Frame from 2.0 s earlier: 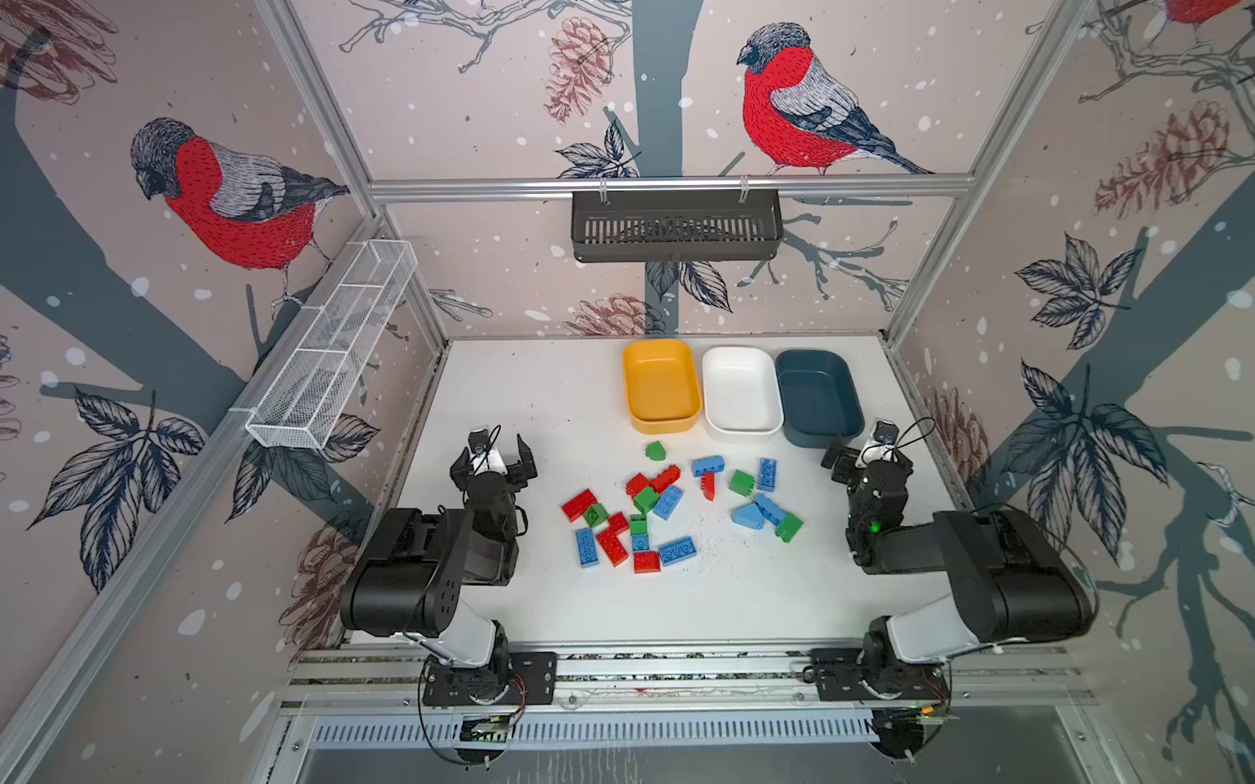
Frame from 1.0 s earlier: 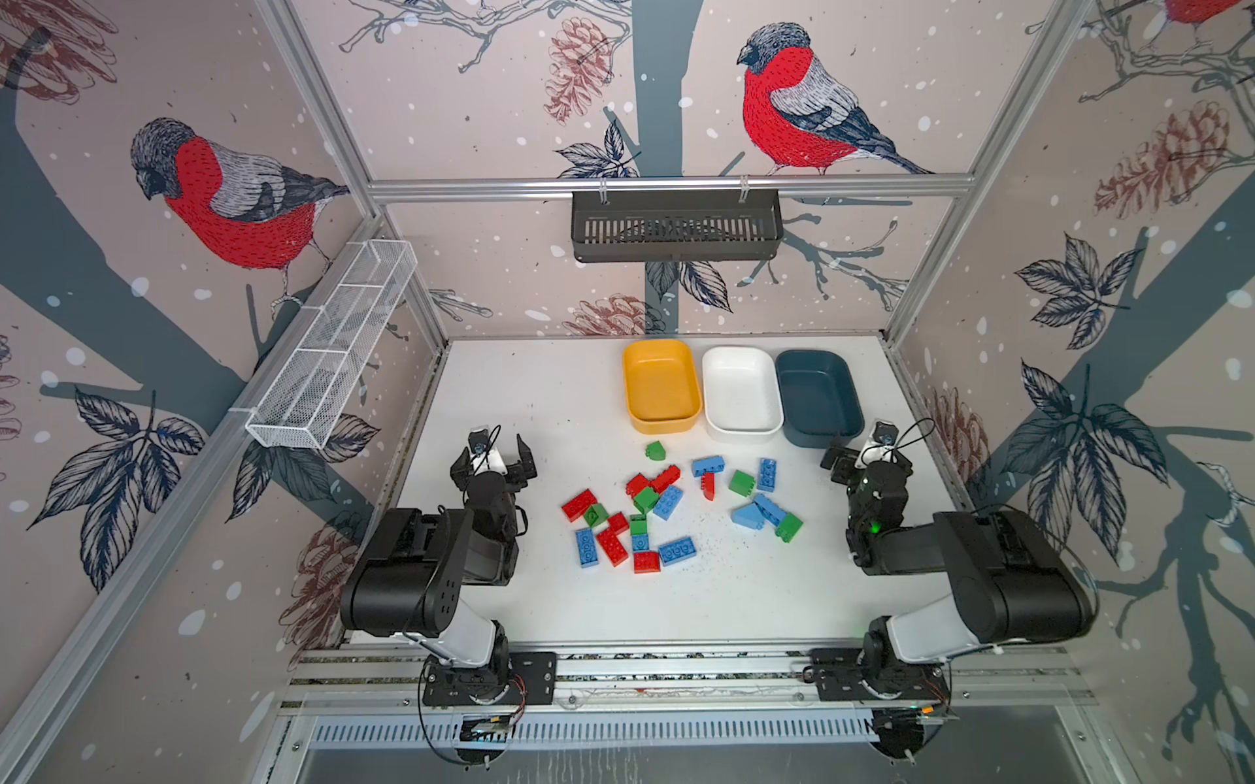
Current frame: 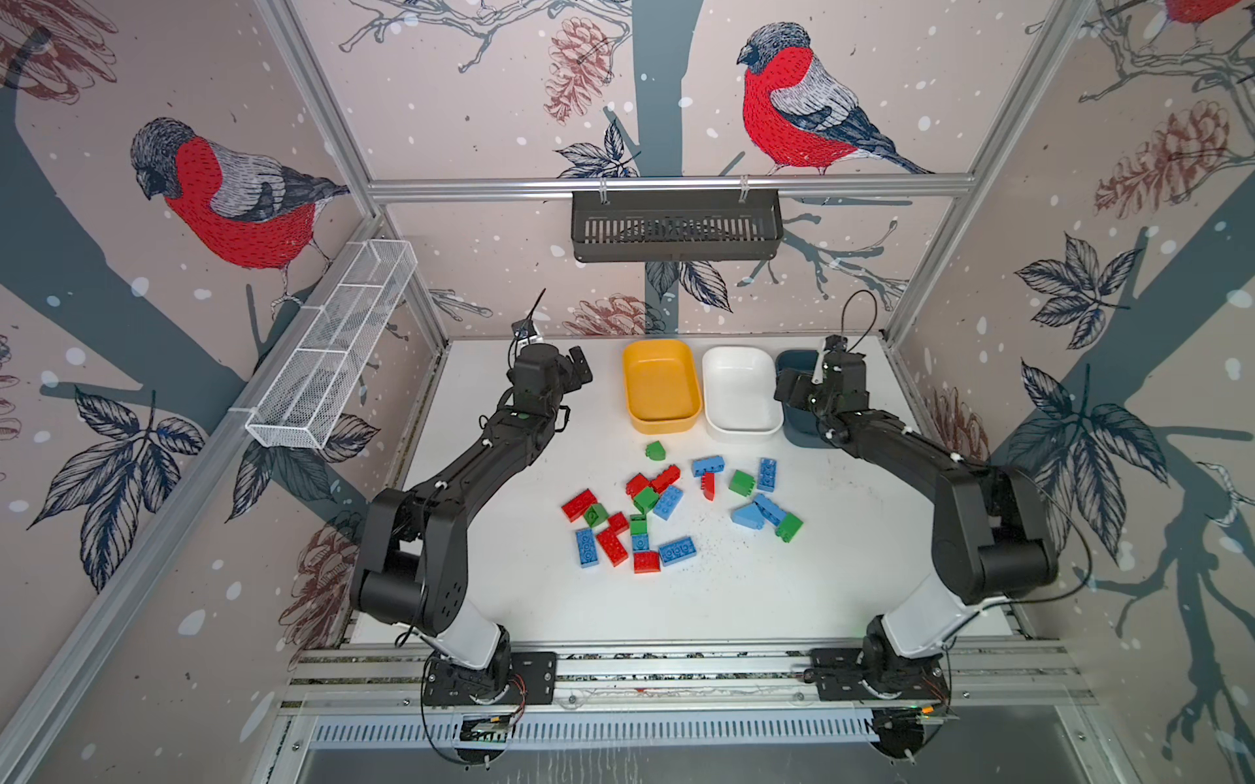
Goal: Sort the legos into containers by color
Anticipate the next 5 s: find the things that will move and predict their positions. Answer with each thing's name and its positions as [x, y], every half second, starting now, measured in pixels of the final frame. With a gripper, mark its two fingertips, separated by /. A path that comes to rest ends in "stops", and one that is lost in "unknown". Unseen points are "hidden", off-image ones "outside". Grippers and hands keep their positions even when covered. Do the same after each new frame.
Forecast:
yellow container: [661, 384] [661, 384] [655, 386] [639, 393] [615, 397] stops
white container: [741, 390] [741, 390] [734, 390] [712, 392] [686, 394] stops
dark teal container: [818, 396] [818, 398] [809, 397] [788, 396] [762, 397] [757, 398] [763, 401] stops
robot's left gripper: [533, 364]/[577, 350] [606, 373]/[646, 365] [601, 399]/[641, 395] [568, 412]/[609, 410] [552, 423]/[594, 420] [564, 415]/[606, 415] [581, 406]/[622, 411] [577, 409]/[619, 414] [573, 402]/[617, 400] [631, 400]/[674, 402] [616, 403]/[658, 407]
robot's right gripper: [779, 376]/[821, 387] [759, 391]/[793, 398] [752, 394]/[782, 399] [731, 398]/[755, 400] [700, 406]/[723, 404] [700, 405]/[724, 406] [702, 407]/[728, 409] [707, 401]/[742, 403] [760, 432]/[794, 439] [788, 460]/[801, 465] [777, 439]/[789, 444]

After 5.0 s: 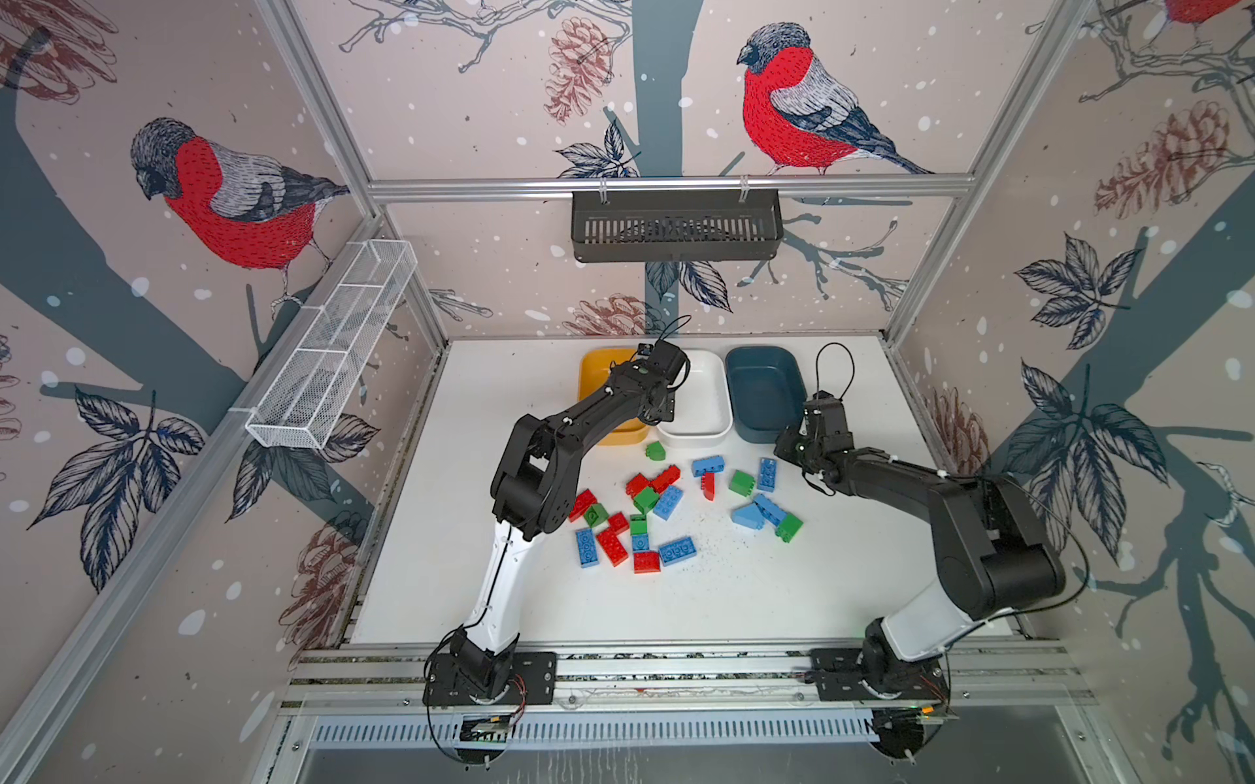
long blue brick: [767, 474] [767, 474] [767, 474] hidden hidden hidden hidden [763, 396] stops
robot's left gripper: [616, 403]/[658, 407] [629, 411]/[672, 414] [656, 412]/[697, 414] [651, 407]/[693, 409] [628, 396]/[673, 394] [579, 395]/[624, 381] [594, 411]/[639, 404] [644, 444]/[675, 453] [663, 466]/[680, 476] [668, 473]/[675, 477] [682, 424]/[692, 427]
robot's right gripper: [777, 439]/[789, 444] [782, 450]/[802, 458] [754, 464]/[781, 470] [764, 472]/[779, 475] [768, 452]/[783, 453] [772, 397]/[786, 400] [753, 377]/[779, 381] [770, 384]/[815, 395] [822, 387]/[866, 410] [824, 392]/[866, 416] [802, 405]/[842, 424]

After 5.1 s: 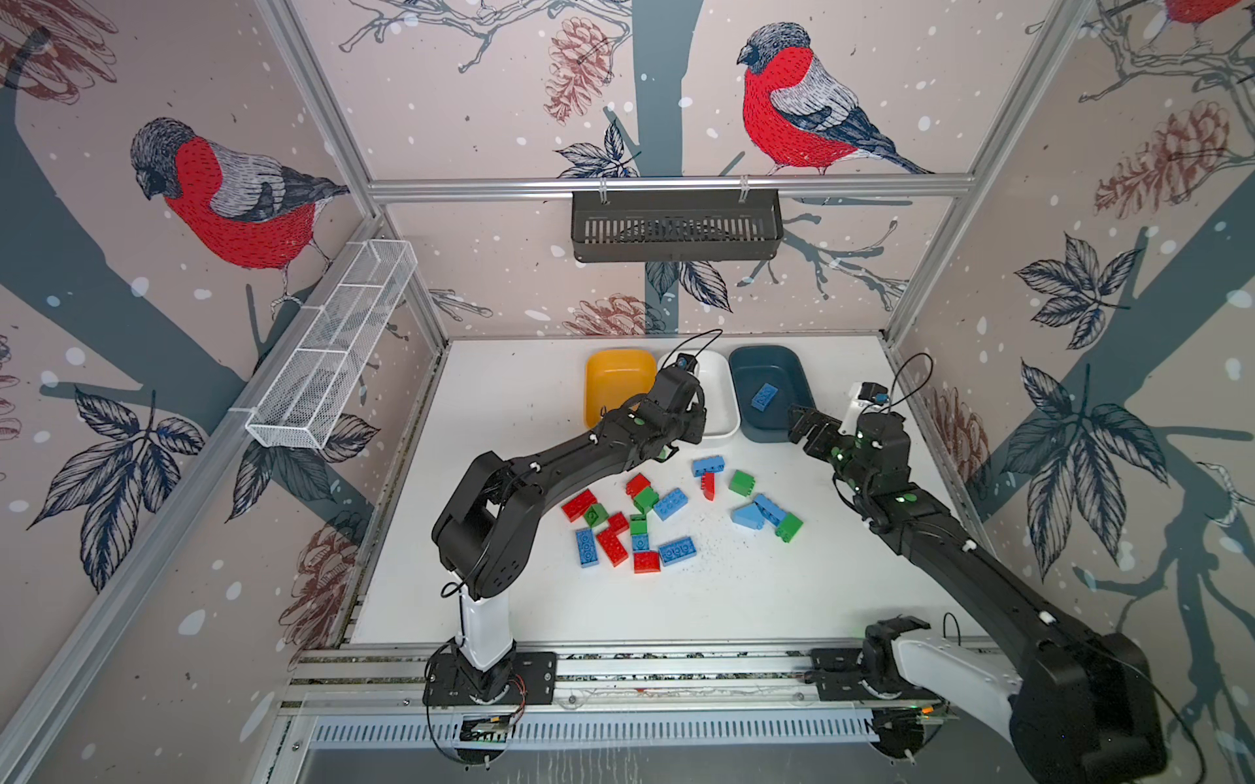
robot's left gripper: [687, 411]/[698, 413] [697, 375]/[707, 376] [677, 373]/[718, 378] [641, 418]/[686, 418] [630, 444]/[669, 440] [638, 448]/[668, 445] [644, 448]/[668, 446] [648, 451]/[665, 450] [628, 419]/[646, 417] [612, 396]/[628, 392] [606, 397]/[636, 389]
robot's right gripper: [792, 407]/[832, 424] [787, 402]/[828, 421] [778, 408]/[819, 424] [754, 410]/[797, 420] [722, 421]/[762, 419] [724, 417]/[766, 415] [727, 416]/[769, 414] [728, 416]/[770, 415] [728, 418]/[771, 418] [734, 420]/[779, 423] [736, 428]/[781, 432]

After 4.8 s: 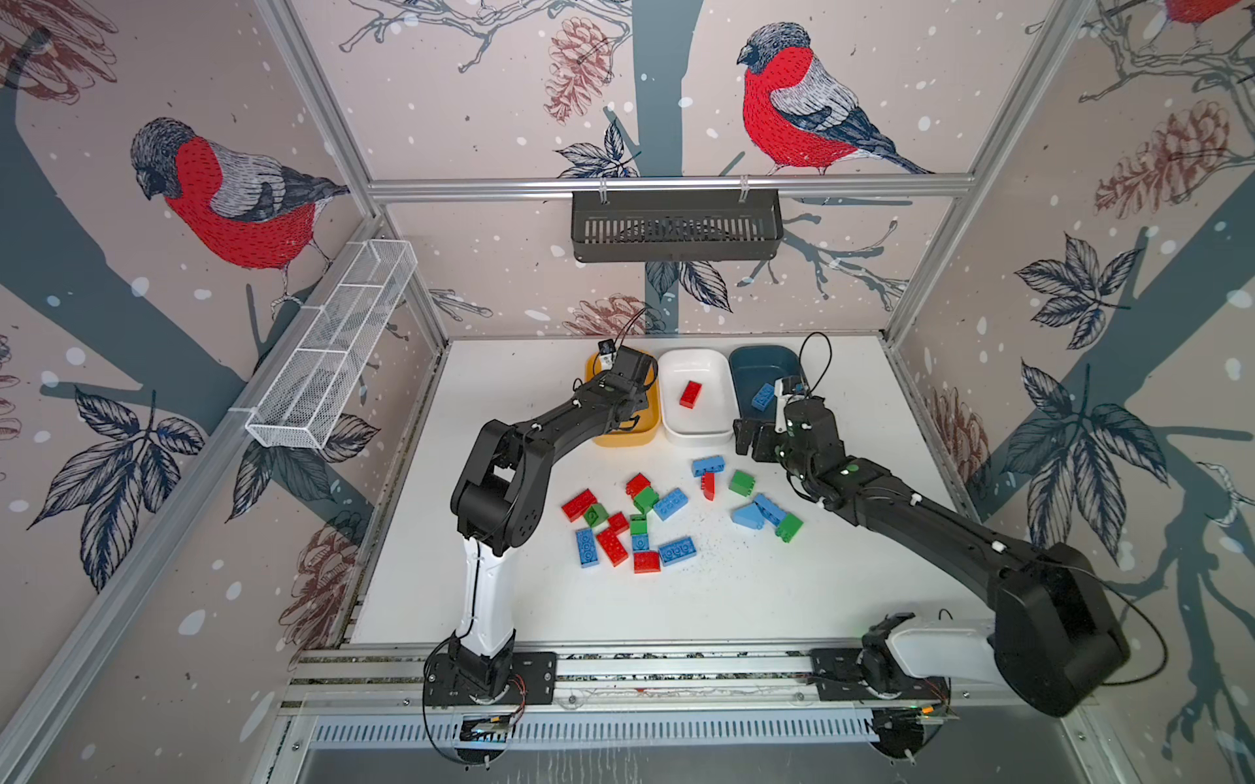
blue sloped brick: [747, 515] [747, 515] [747, 515] hidden hidden hidden hidden hidden hidden hidden [757, 414]
robot's left gripper: [609, 396]/[634, 390] [600, 400]/[640, 390] [597, 397]/[639, 386] [596, 399]/[638, 388] [596, 400]/[638, 389] [596, 402]/[638, 390] [601, 397]/[644, 388] [608, 405]/[651, 397] [626, 416]/[671, 416] [634, 415]/[679, 419] [641, 413]/[685, 414]
robot's right gripper: [735, 423]/[780, 426] [734, 454]/[778, 462] [732, 488]/[767, 491] [727, 508]/[761, 508] [714, 516]/[748, 513] [717, 514]/[748, 511] [719, 502]/[742, 497] [741, 428]/[764, 428] [746, 386]/[781, 390] [753, 424]/[793, 428] [746, 499]/[782, 499]

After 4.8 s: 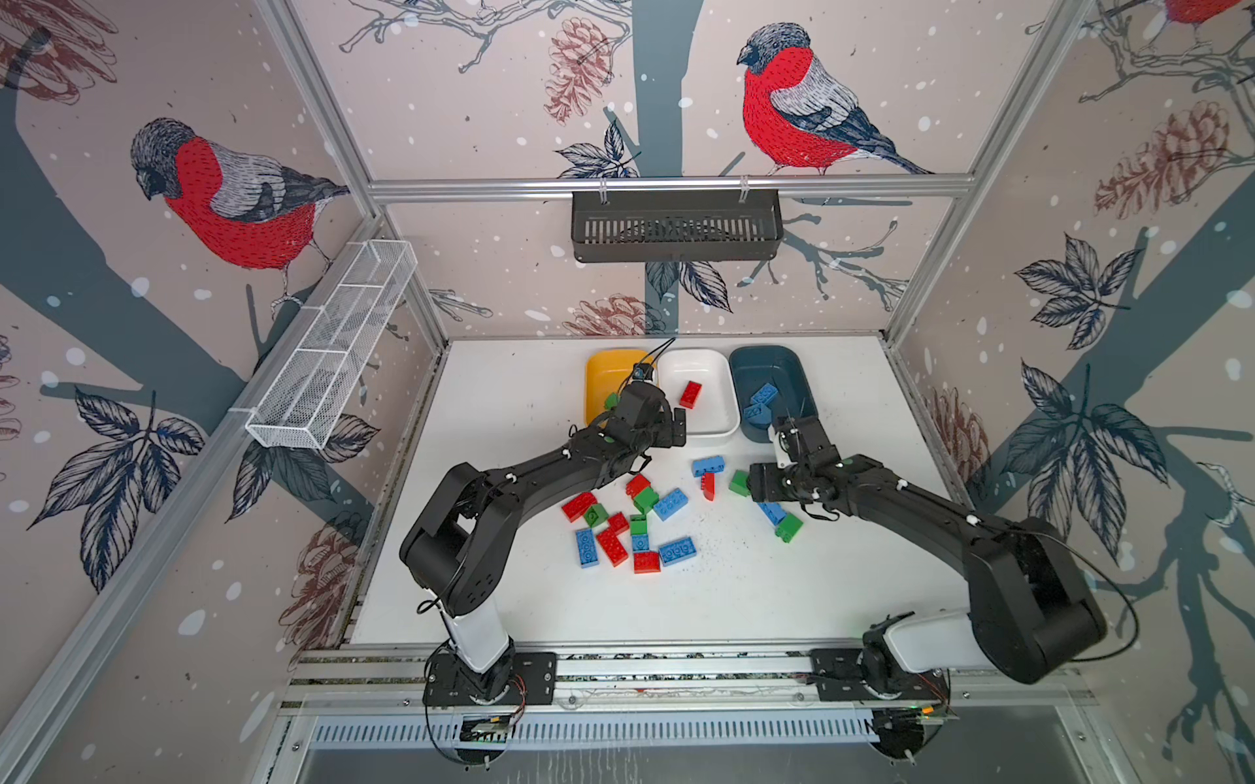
long blue brick: [769, 508] hidden hidden hidden hidden hidden [781, 418] stops
robot's left gripper: [639, 414]/[683, 416] [641, 413]/[685, 414] [641, 412]/[685, 414] [641, 412]/[684, 414] [646, 415]/[689, 417] [658, 424]/[701, 428] [686, 460]/[727, 471] [696, 475]/[725, 483] [701, 483]/[722, 490] [700, 476]/[711, 479] [695, 414]/[706, 415]
robot's right gripper: [748, 482]/[786, 481] [744, 508]/[777, 506] [749, 500]/[768, 499] [761, 498]/[773, 498] [770, 442]/[782, 445] [778, 400]/[789, 404] [778, 386]/[802, 394] [781, 393]/[827, 405] [795, 399]/[841, 414] stops

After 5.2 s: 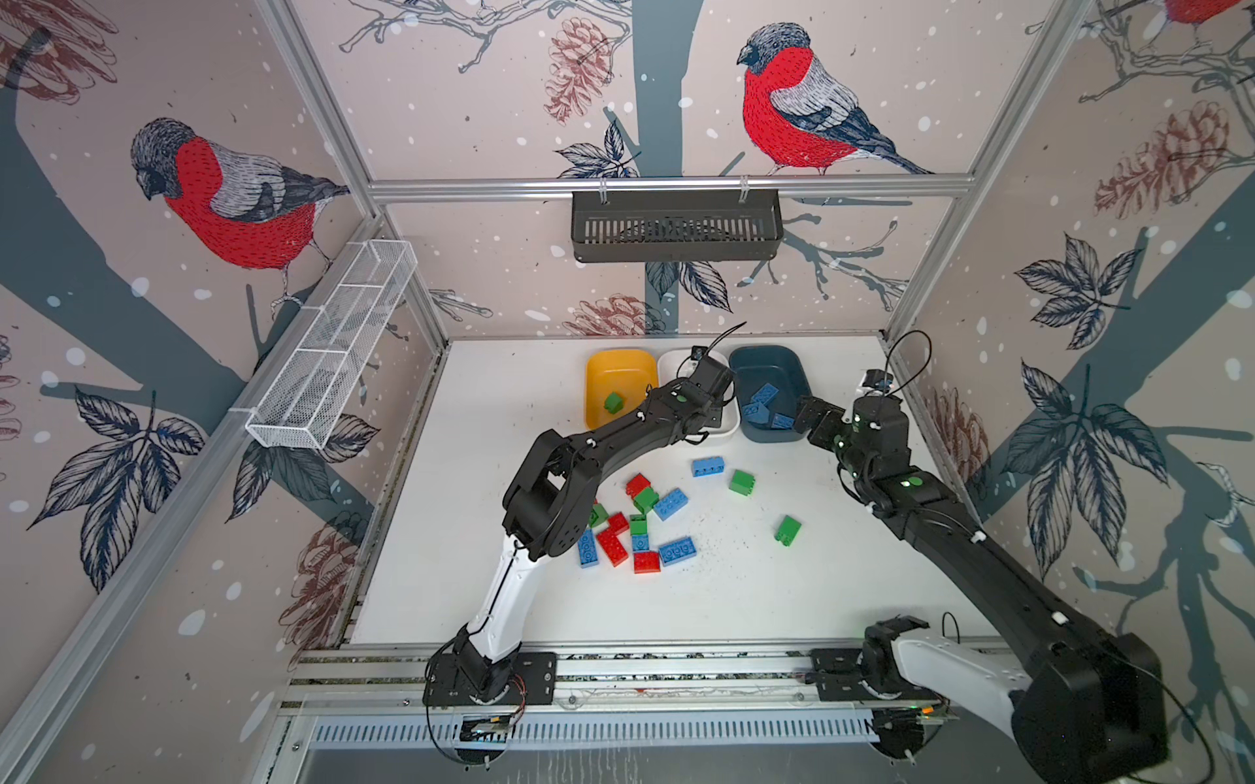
square green brick: [645, 500] [645, 500] [645, 500] [645, 500] [645, 500] hidden hidden hidden hidden hidden [630, 398]
robot's left gripper: [693, 401]/[704, 403] [698, 383]/[716, 386] [672, 394]/[707, 401] [643, 436]/[688, 440] [625, 487]/[668, 483] [627, 497]/[660, 492] [619, 506]/[648, 501] [622, 498]/[645, 494] [622, 429]/[645, 424] [610, 392]/[631, 385] [614, 384]/[641, 375]
robot's right gripper: [800, 399]/[845, 418] [799, 403]/[843, 422] [769, 414]/[812, 429] [749, 411]/[792, 424] [743, 411]/[786, 422] [740, 410]/[783, 421] [741, 412]/[784, 423] [740, 413]/[783, 423] [714, 439]/[757, 440] [670, 501]/[710, 484] [649, 516]/[686, 491]

